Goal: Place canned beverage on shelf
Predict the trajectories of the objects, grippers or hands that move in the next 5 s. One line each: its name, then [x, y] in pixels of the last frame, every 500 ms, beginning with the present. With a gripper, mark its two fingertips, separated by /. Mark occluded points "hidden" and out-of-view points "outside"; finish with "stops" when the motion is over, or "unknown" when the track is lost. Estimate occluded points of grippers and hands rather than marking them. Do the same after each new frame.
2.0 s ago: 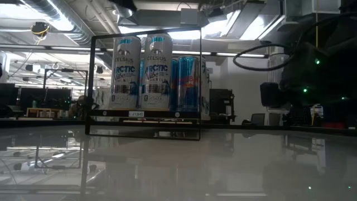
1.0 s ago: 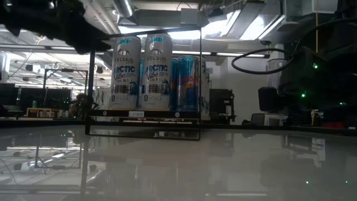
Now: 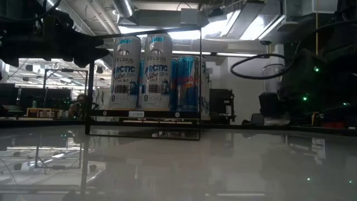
white Celsius can: [276, 95] [276, 103] [278, 104] [278, 104] [278, 104] [278, 104] [278, 104] [276, 104] stops
robot's left gripper: [110, 52]/[104, 42] [109, 56]/[104, 46] [109, 57]/[104, 48] [109, 57]/[104, 48] [109, 58]/[105, 49] [109, 56]/[104, 47] [102, 32]/[90, 18] [94, 15]/outside [94, 15]/outside [94, 15]/outside [94, 17]/[82, 2]
robot's right gripper: [261, 110]/[277, 109] [264, 119]/[280, 117] [264, 122]/[280, 120] [260, 127]/[283, 125] [260, 128]/[283, 125] [260, 129]/[283, 127] [260, 129]/[283, 127] [258, 129]/[280, 126] [254, 131]/[276, 127] [257, 131]/[279, 127] [273, 131]/[293, 125]

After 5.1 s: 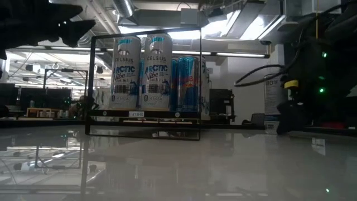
robot's left gripper: [96, 21]/[83, 9] [98, 52]/[86, 44] [99, 56]/[90, 49] stops
robot's right gripper: [277, 131]/[295, 124] [284, 122]/[290, 119] [299, 89]/[293, 104] [270, 6]/[257, 14] [277, 45]/[262, 31] [286, 51]/[266, 43] [295, 54]/[270, 48] [290, 71]/[266, 62] [287, 85]/[266, 78] [284, 87]/[263, 82] [284, 93]/[263, 88]

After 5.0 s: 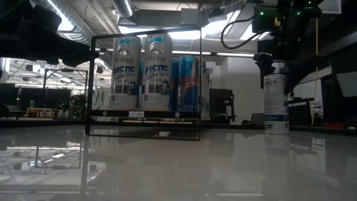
white Celsius can: [276, 104] [276, 104] [269, 99] [260, 93] [242, 68] [216, 56] [198, 65] [193, 70] [193, 71] stops
robot's right gripper: [284, 93]/[263, 88] [279, 91]/[266, 89] [267, 89]/[267, 89] [259, 85]/[261, 88] [244, 49]/[246, 57] [217, 31]/[218, 41] [196, 46]/[199, 55] [191, 46]/[195, 55] [195, 49]/[199, 58] [193, 54]/[197, 62] [191, 52]/[195, 62]

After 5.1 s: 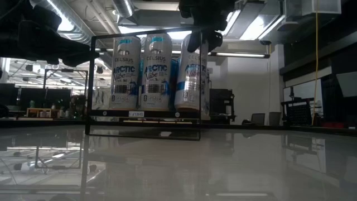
robot's right gripper: [191, 52]/[195, 62] [192, 49]/[196, 61] [189, 48]/[193, 60] [188, 52]/[193, 61] [188, 52]/[192, 61] [186, 51]/[191, 60] [184, 48]/[191, 60] [185, 45]/[192, 60] [202, 25]/[206, 44] outside/[238, 13] [265, 3]/[266, 20]

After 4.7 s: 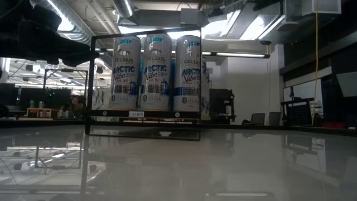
robot's right gripper: outside/[252, 10] [271, 8]/[272, 26] [270, 24]/[270, 31] [276, 18]/[276, 19] [291, 20]/[290, 21] [287, 33]/[286, 34] [282, 44]/[281, 45] [281, 54]/[280, 54] stops

